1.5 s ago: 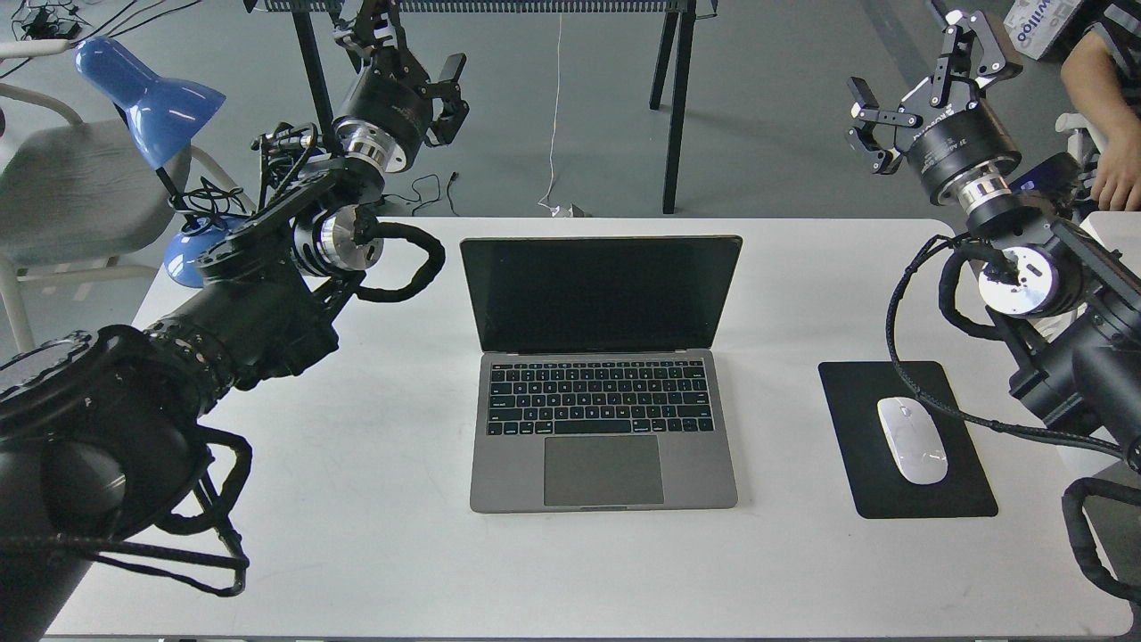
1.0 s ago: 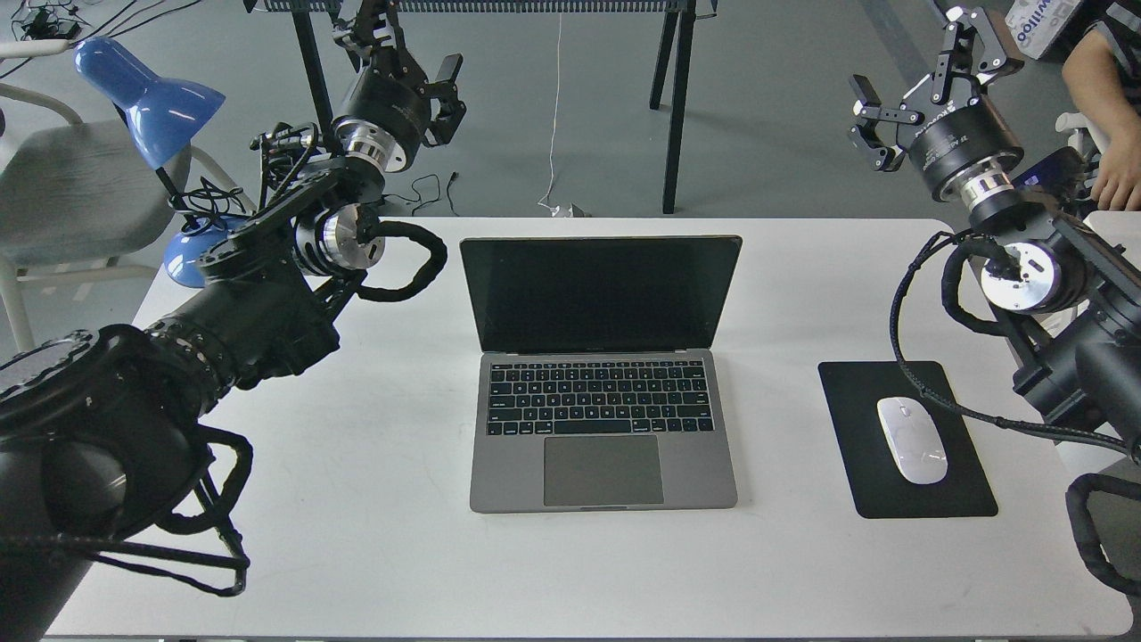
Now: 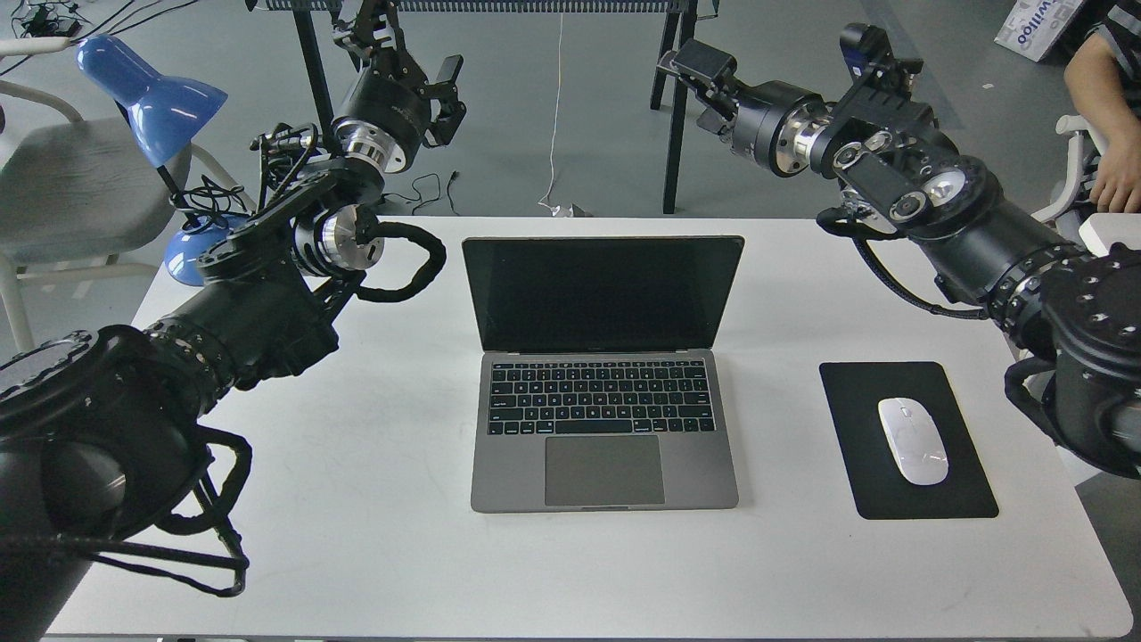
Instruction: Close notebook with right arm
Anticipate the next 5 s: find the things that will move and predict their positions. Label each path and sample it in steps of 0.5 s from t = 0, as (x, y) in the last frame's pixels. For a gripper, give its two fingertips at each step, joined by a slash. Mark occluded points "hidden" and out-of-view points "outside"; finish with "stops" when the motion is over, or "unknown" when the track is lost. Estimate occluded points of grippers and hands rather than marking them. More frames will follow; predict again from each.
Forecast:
grey laptop: (603, 373) (603, 373) (603, 373) (603, 373) (603, 380) (603, 412) (604, 426) stops
robot's right gripper: (669, 60)/(704, 113) (673, 144)/(720, 179) (669, 140)/(715, 175) (631, 126)/(670, 171) (549, 173)/(591, 218) (504, 260)/(550, 299) (545, 337)/(593, 369) (560, 401)/(607, 430) (569, 423)/(616, 453) (563, 391)/(607, 423) (685, 11)/(690, 89)

